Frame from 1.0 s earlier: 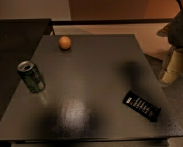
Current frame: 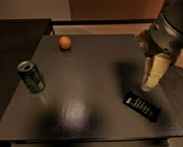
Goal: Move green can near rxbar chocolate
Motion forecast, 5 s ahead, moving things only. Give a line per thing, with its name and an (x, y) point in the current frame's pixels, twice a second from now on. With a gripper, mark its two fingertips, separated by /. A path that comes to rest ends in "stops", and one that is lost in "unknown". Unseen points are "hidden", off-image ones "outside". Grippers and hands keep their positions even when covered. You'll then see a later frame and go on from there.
green can: (31, 77) (31, 77) (31, 77) (31, 77) (31, 77) (31, 77) (31, 77) (31, 75) (31, 74) (36, 69) (50, 61)
robot gripper with cream fingers: (146, 90)/(134, 39) (123, 93)/(110, 44) (99, 96)/(87, 47) (79, 98)/(70, 51) (58, 102)/(55, 54) (45, 102)/(46, 56) (36, 98)/(42, 54) (33, 89)/(37, 59) (29, 80)/(32, 65) (34, 75)/(37, 61) (49, 66)/(51, 52)

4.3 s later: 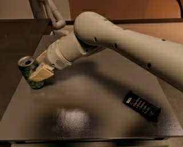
green can: (31, 72) (45, 64) (59, 55) (75, 49) (96, 50) (110, 53) (118, 59) (124, 66) (129, 73) (132, 76) (132, 77)
robot gripper with cream fingers: (29, 78)/(33, 63) (44, 69)/(47, 55) (58, 59)/(61, 47) (75, 53)/(77, 41) (96, 54)/(98, 42) (111, 57)/(113, 44) (120, 64)/(121, 50) (126, 72)/(127, 57) (132, 79)/(133, 63) (135, 82)/(135, 65) (136, 83)/(136, 66)

